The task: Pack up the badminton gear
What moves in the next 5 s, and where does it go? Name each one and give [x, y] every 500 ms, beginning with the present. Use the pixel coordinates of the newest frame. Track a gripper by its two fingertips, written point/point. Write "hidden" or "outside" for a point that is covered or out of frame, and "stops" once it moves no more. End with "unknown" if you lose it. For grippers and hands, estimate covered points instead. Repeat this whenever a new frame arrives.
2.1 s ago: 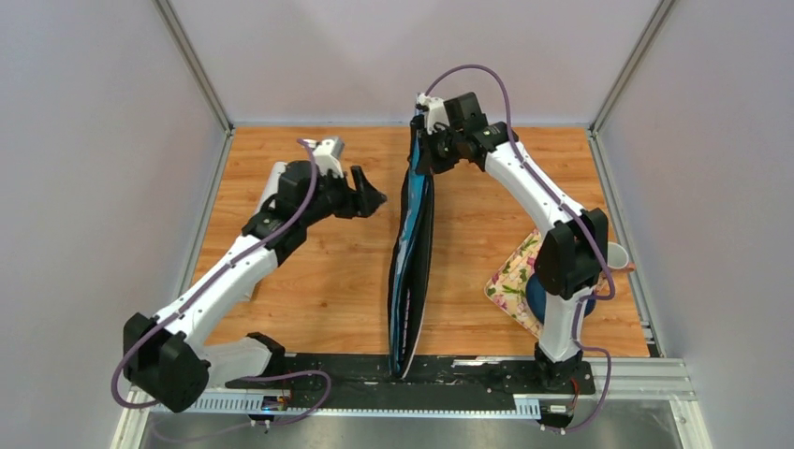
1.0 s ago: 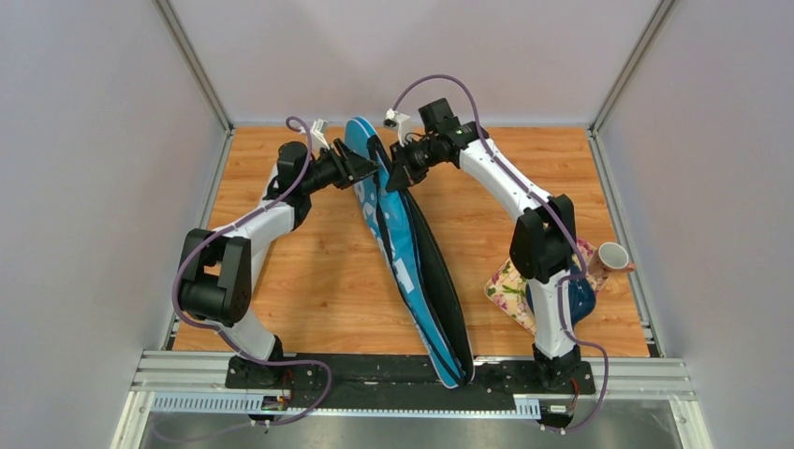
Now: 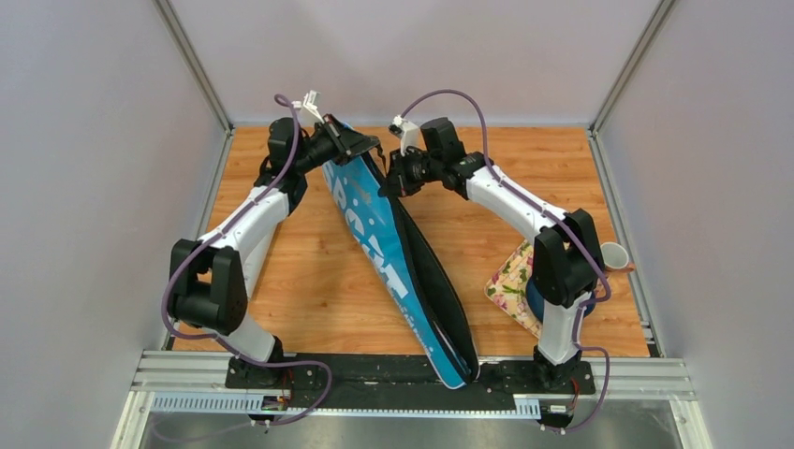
robot's left gripper: [379, 140]/[379, 140] [373, 152]/[384, 146] [358, 155]/[366, 153] [346, 165]/[351, 163] [339, 164]/[342, 160] [345, 156]/[346, 152] [347, 157]/[347, 155] [351, 157]/[351, 156] [353, 156]/[353, 156] [366, 187]/[366, 187] [372, 217]/[374, 216]

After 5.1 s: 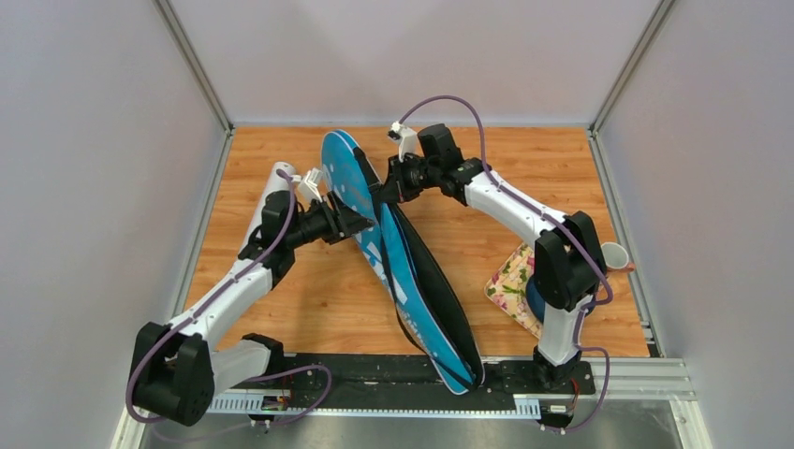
blue and black racket bag: [402, 258] [408, 260] [409, 265] [412, 272] [413, 277] [413, 278] [413, 278] [414, 273] [415, 265] [416, 260] [415, 257]
robot's left gripper: [365, 225]/[374, 221] [361, 230]/[374, 227] [346, 182]/[359, 163] [348, 186]/[365, 162] [355, 177]/[355, 177] [351, 179]/[351, 179] [352, 179]/[352, 179] [351, 178]/[351, 178] [351, 177]/[351, 177] [345, 176]/[345, 176] [339, 174]/[339, 174]
robot's right gripper: [378, 198]/[378, 198] [383, 199]/[384, 199] [382, 204]/[382, 204] [381, 208]/[381, 208] [380, 213]/[385, 208] [374, 215]/[389, 214] [362, 218]/[372, 220] [361, 205]/[368, 207] [367, 198]/[377, 204] [367, 197]/[373, 200] [365, 195]/[365, 195]

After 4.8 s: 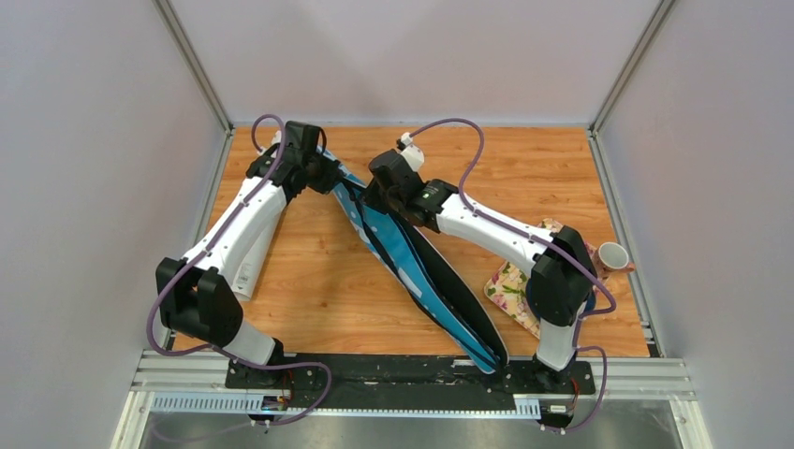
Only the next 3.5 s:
blue and black racket bag: [416, 258] [407, 244] [392, 227] [378, 210] [370, 197] [367, 197] [362, 200] [365, 203]
robot's left gripper: [342, 175]/[342, 175] [331, 161]/[331, 161] [316, 143]/[316, 143] [301, 136]/[301, 136] [292, 141]/[292, 141] [300, 143]/[300, 143] [289, 157]/[309, 142] [307, 163]/[325, 153]
robot's right gripper: [364, 195]/[365, 196] [373, 193]/[373, 193] [397, 220]/[397, 220] [442, 272]/[442, 272] [462, 298]/[462, 298] [449, 296]/[449, 296] [424, 303]/[440, 301] [449, 254]/[474, 249]

